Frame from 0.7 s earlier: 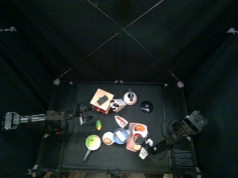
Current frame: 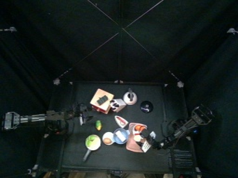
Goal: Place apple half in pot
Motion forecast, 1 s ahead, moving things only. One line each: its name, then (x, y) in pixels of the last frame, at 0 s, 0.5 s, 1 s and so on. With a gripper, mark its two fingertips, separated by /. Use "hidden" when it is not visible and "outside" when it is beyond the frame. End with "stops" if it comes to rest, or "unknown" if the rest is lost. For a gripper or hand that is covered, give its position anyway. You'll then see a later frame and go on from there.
apple half: (138, 138) (142, 130) (142, 133)
robot's right gripper: (136, 144)/(140, 138) (140, 134)/(145, 129) (140, 135)/(145, 130)

